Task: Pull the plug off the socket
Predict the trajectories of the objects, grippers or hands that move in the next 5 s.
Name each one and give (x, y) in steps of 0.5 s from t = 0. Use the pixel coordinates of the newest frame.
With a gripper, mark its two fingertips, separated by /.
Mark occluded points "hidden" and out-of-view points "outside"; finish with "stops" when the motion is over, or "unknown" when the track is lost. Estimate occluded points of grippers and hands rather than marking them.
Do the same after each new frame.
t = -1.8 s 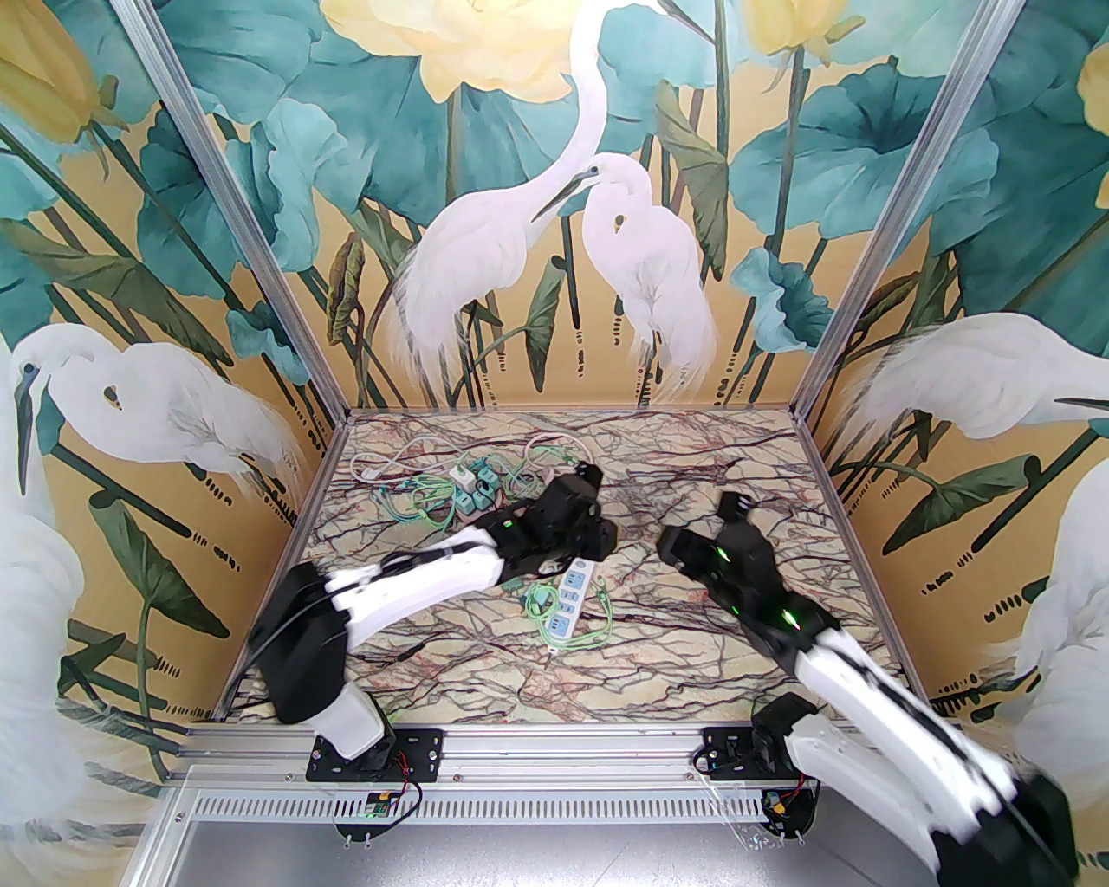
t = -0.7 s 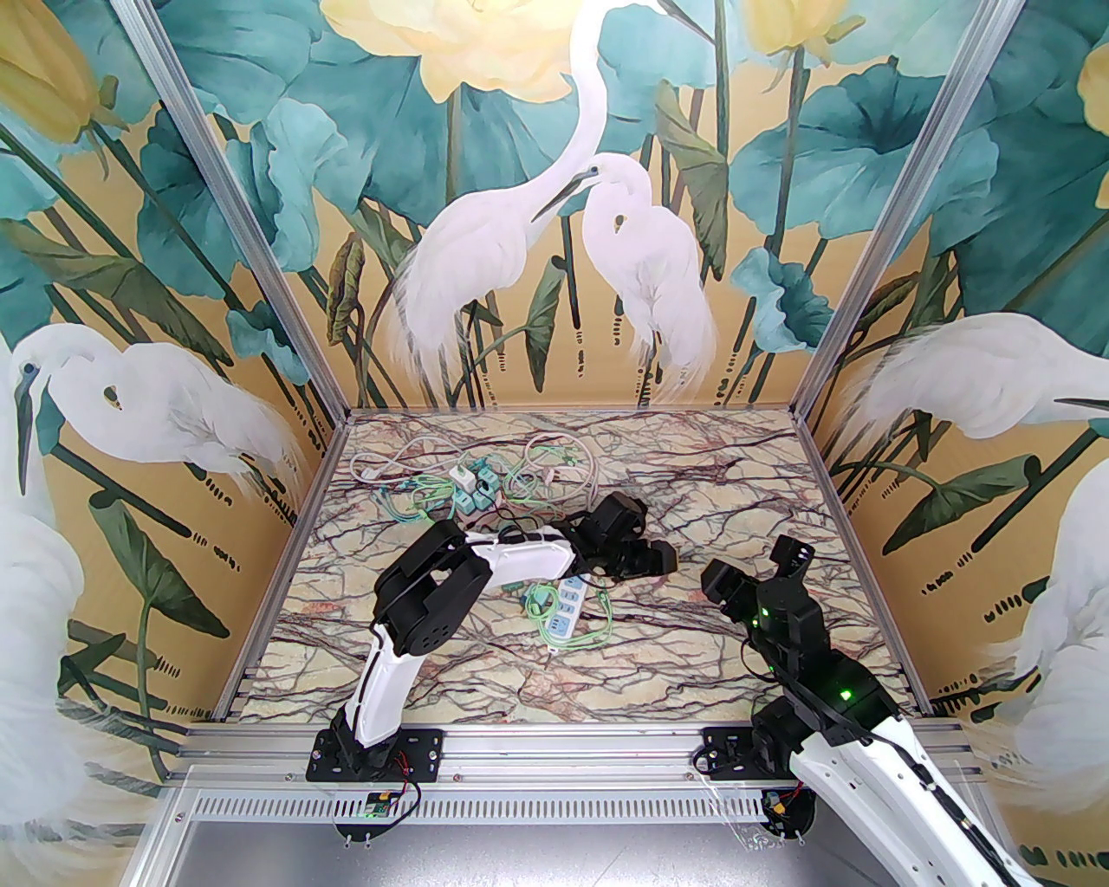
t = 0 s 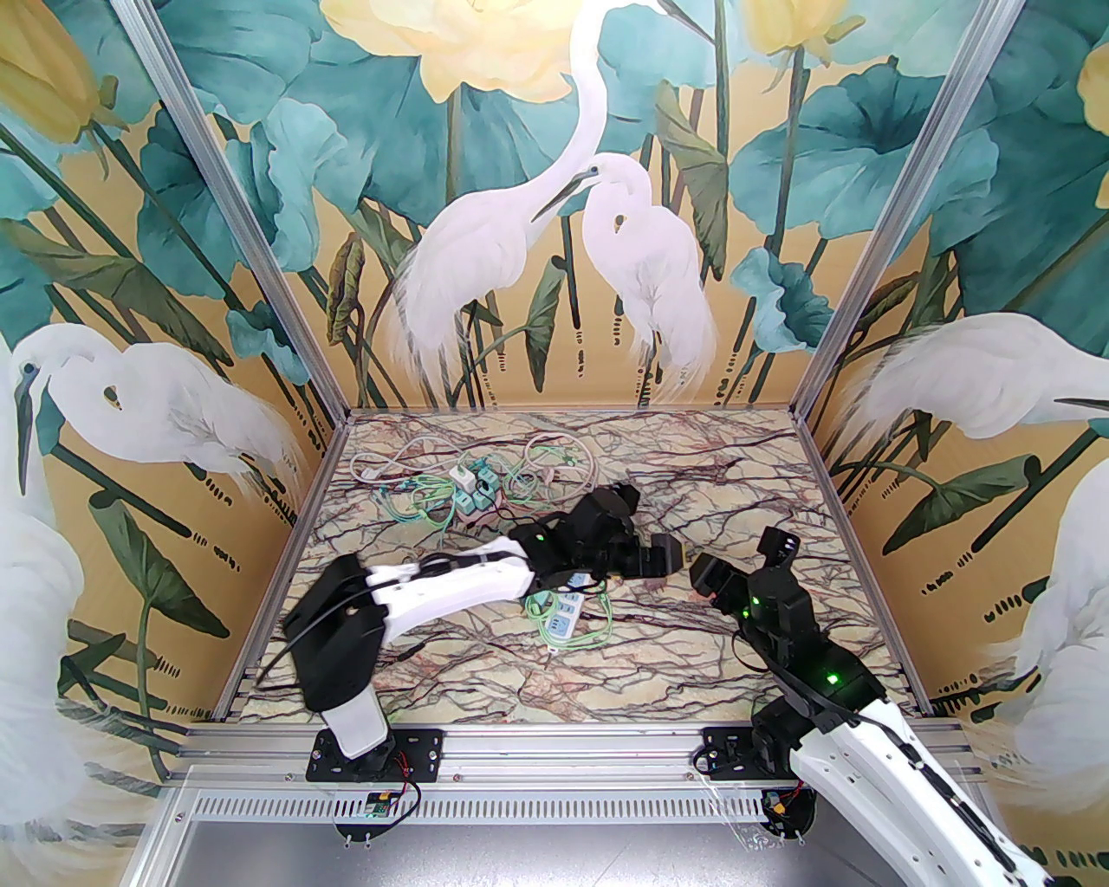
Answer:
round pink socket: (477, 504) hidden (477, 504) (477, 504) (479, 505) (478, 518) (474, 534) (473, 535) (472, 537) (472, 539) (474, 547)
white plug: (463, 476) (463, 476) (463, 476) hidden hidden hidden hidden hidden (457, 515) (460, 518) (459, 531)
left gripper: (674, 547)/(671, 577) (572, 509)/(570, 537) (495, 501)/(502, 523) (467, 491)/(474, 514) (472, 490)/(471, 511) (473, 504)/(467, 523) (469, 518)/(462, 537) (458, 508)/(451, 528) (446, 498)/(439, 518) (449, 495)/(443, 517) (446, 509)/(449, 529)
right gripper: (691, 586)/(702, 565) (659, 567)/(667, 546) (618, 545)/(623, 526) (600, 536)/(604, 517) (599, 536)/(602, 517) (597, 538)/(601, 519) (587, 541)/(590, 522) (544, 555)/(544, 534) (501, 568)/(497, 546) (482, 576)/(477, 553) (494, 564)/(488, 544)

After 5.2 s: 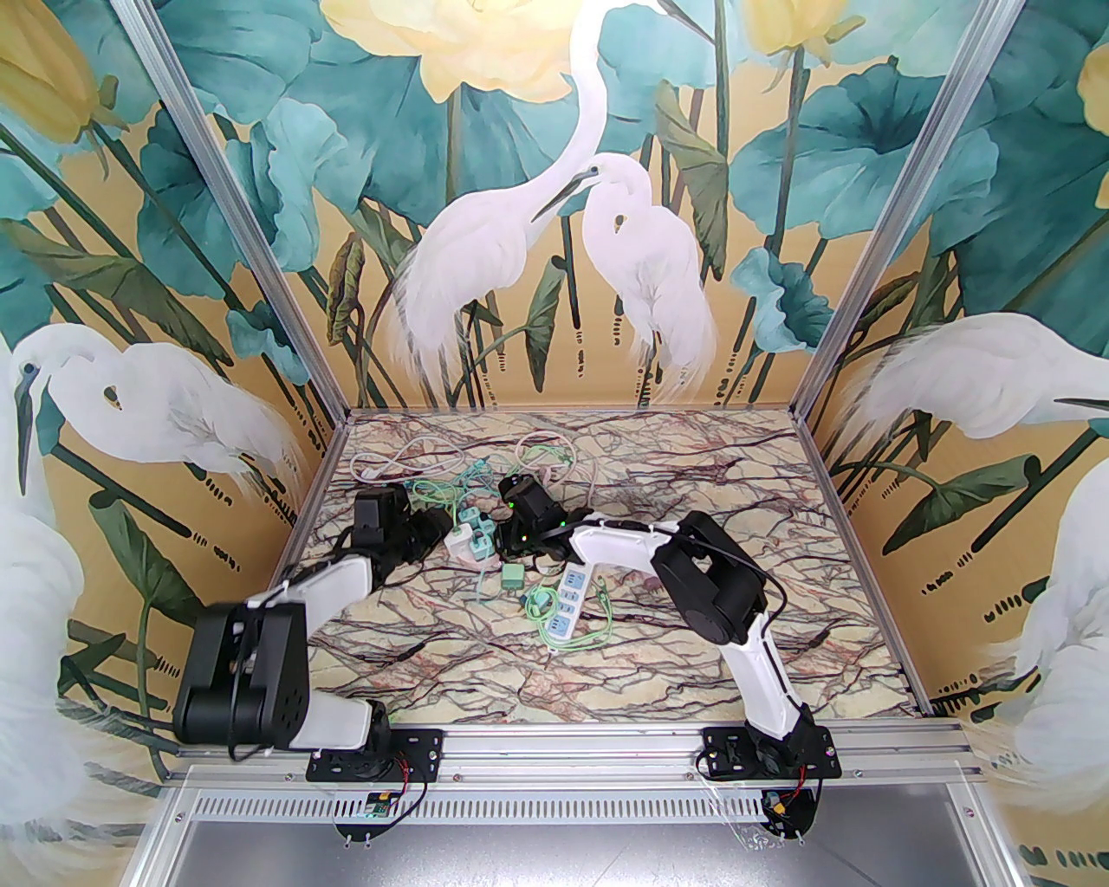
round pink socket: (475, 551) (489, 570) (489, 570) (489, 570) (489, 570) (494, 570) (517, 571) (525, 575) stops
white plug: (457, 539) (471, 558) (468, 558) (468, 558) (468, 558) (473, 558) (498, 560) (508, 563) stops
green plug: (511, 579) (522, 580) (522, 580) (522, 580) (522, 580) (525, 581) (542, 586) (554, 589) stops
left gripper: (440, 518)/(449, 537) (454, 541)/(464, 561) (438, 539)/(451, 560) (452, 557)/(463, 581) (484, 568)/(484, 594) (490, 555)/(490, 581) (511, 562)/(508, 588) (513, 571)/(512, 596) (513, 568)/(516, 591) (512, 562)/(523, 579) (509, 563)/(522, 578)
right gripper: (502, 556)/(496, 537) (522, 534)/(515, 516) (526, 547)/(521, 526) (538, 559)/(533, 538) (549, 569)/(543, 548) (553, 565)/(548, 544) stops

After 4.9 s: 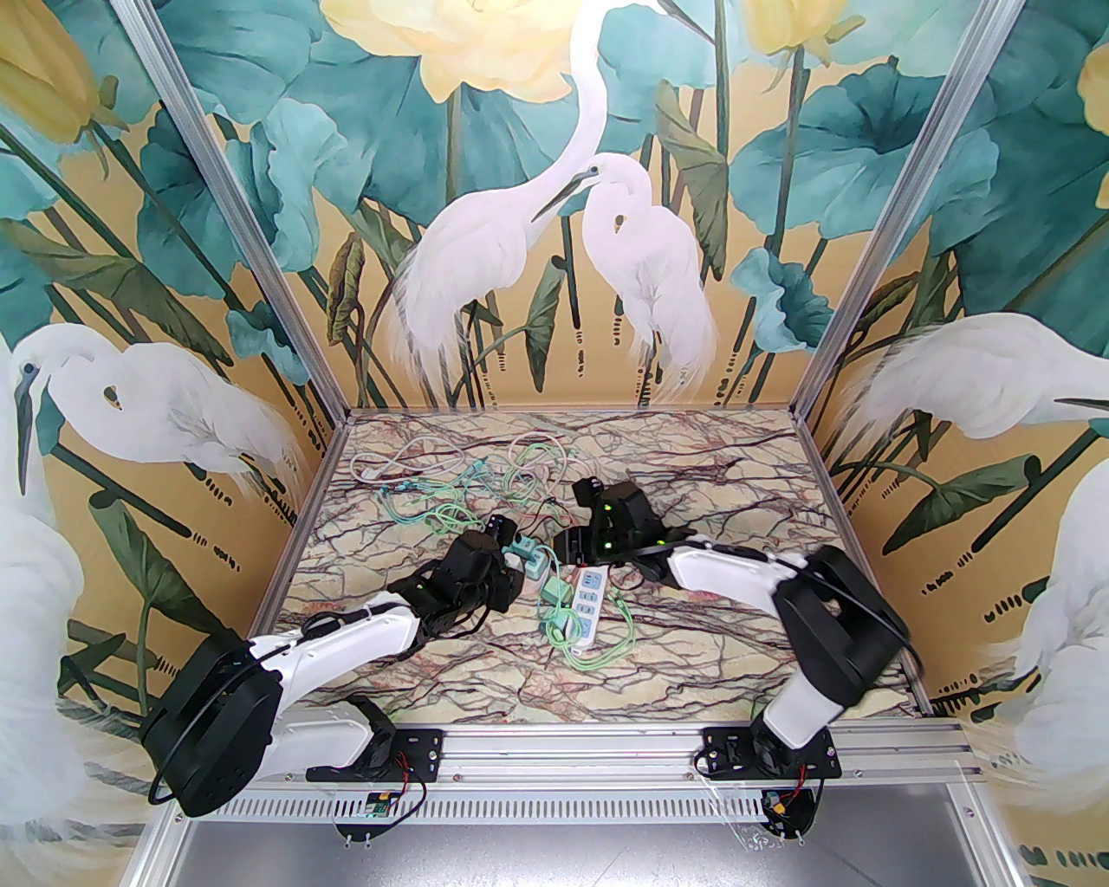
round pink socket: (529, 573) (527, 575) (527, 575) (524, 576) (516, 580) (520, 576) (511, 579) stops
white plug: (511, 563) (511, 563) (511, 563) (509, 564) (502, 569) (508, 566) (499, 572) (494, 574) (494, 572) (497, 561) (497, 544)
left gripper: (509, 563)/(522, 579) (509, 562)/(522, 576) (509, 561)/(522, 575) (506, 562)/(519, 576) (497, 566)/(513, 580) (503, 562)/(517, 575) (494, 567)/(509, 580) (489, 569)/(504, 583) (489, 567)/(504, 581) (492, 557)/(508, 570) (492, 541)/(508, 553)
right gripper: (558, 565)/(554, 544) (549, 566)/(543, 546) (544, 567)/(535, 547) (543, 567)/(533, 547) (534, 568)/(524, 549) (533, 565)/(523, 546) stops

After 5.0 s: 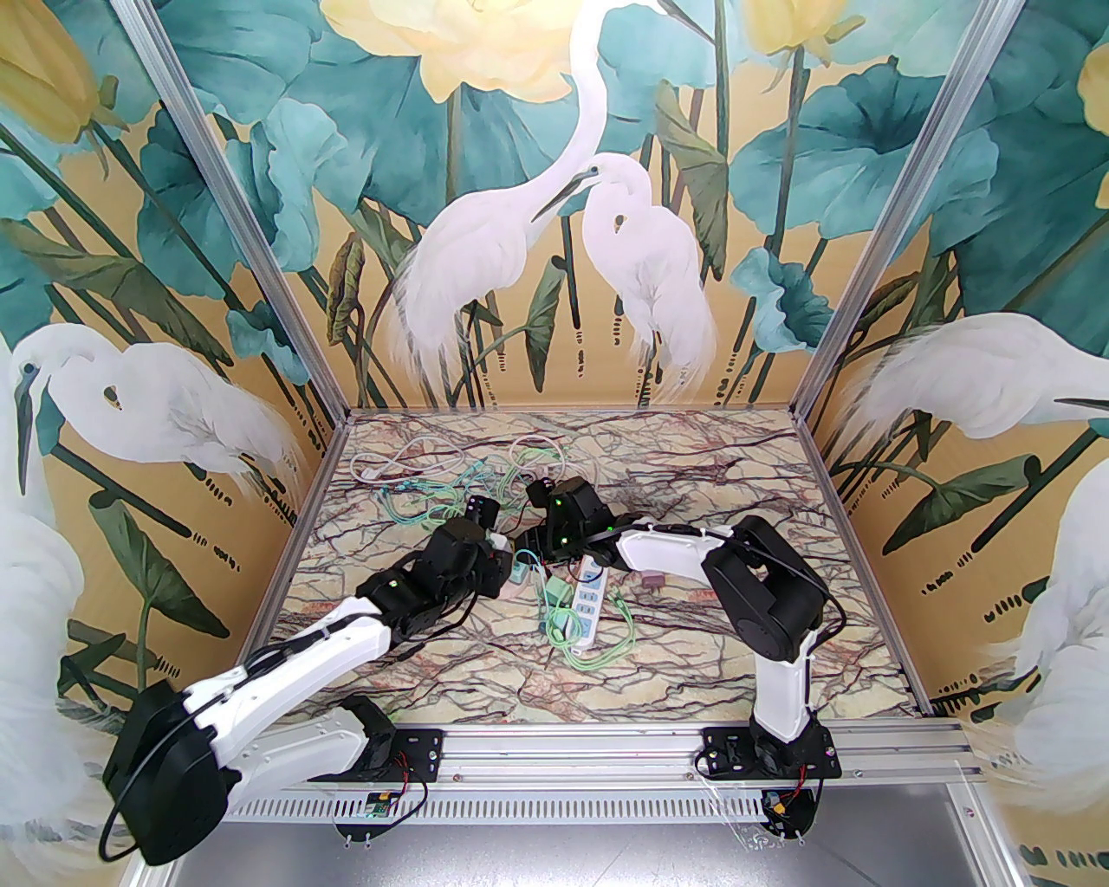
white plug: (497, 544) hidden hidden hidden (374, 554) (389, 554) (405, 549) hidden (405, 549) stops
left gripper: (492, 541)/(508, 553) (424, 542)/(441, 553) (378, 538)/(398, 549) (367, 529)/(391, 540) (355, 520)/(385, 530) (390, 514)/(414, 530) (415, 511)/(436, 529) (453, 528)/(470, 550) (480, 550)/(492, 572) (495, 547)/(504, 567) (500, 548)/(507, 567)
right gripper: (525, 563)/(515, 546) (524, 564)/(514, 547) (523, 565)/(513, 547) (523, 565)/(513, 547) (523, 565)/(513, 547) (523, 565)/(513, 547) (523, 565)/(513, 547) (523, 565)/(513, 547) (525, 565)/(514, 547) (535, 569)/(527, 549) (551, 573)/(545, 553)

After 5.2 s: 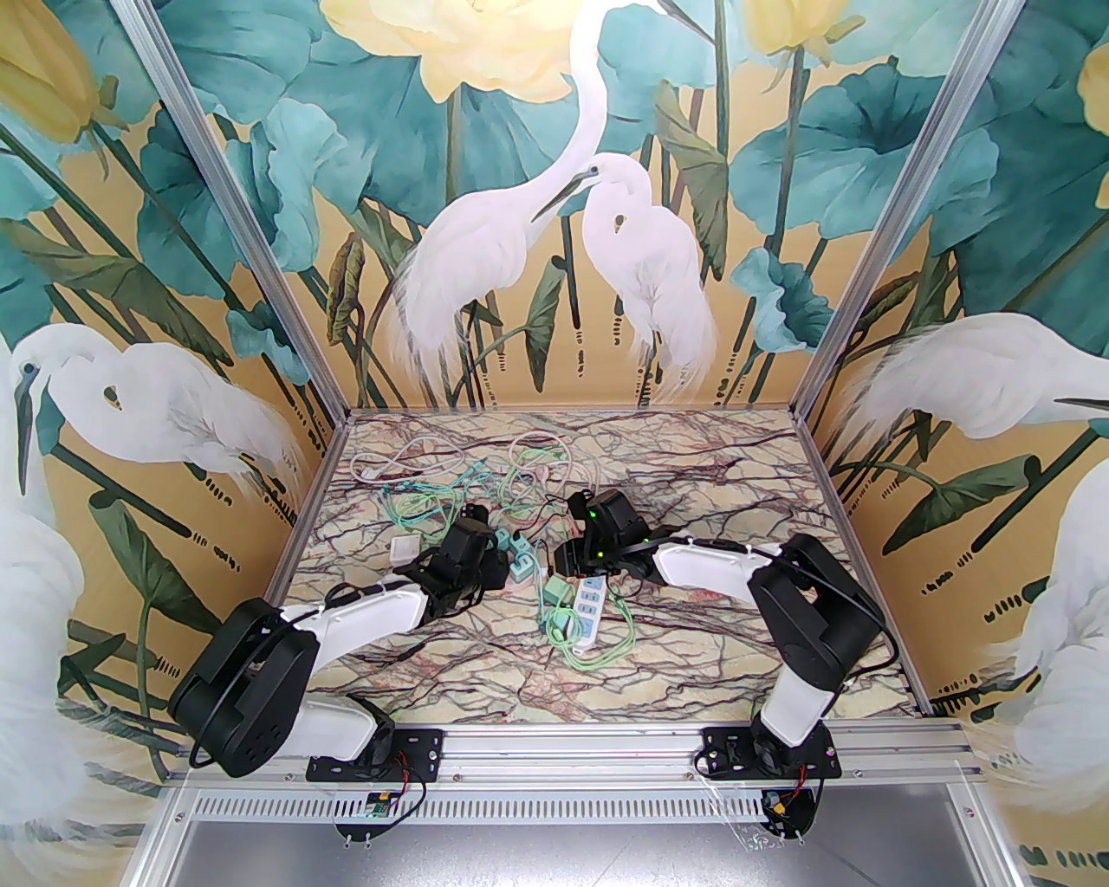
round pink socket: (515, 572) (537, 575) (537, 575) (535, 575) (532, 576) stops
left gripper: (501, 549)/(508, 568) (529, 557)/(541, 580) (513, 553)/(513, 575) (517, 549)/(524, 570) stops

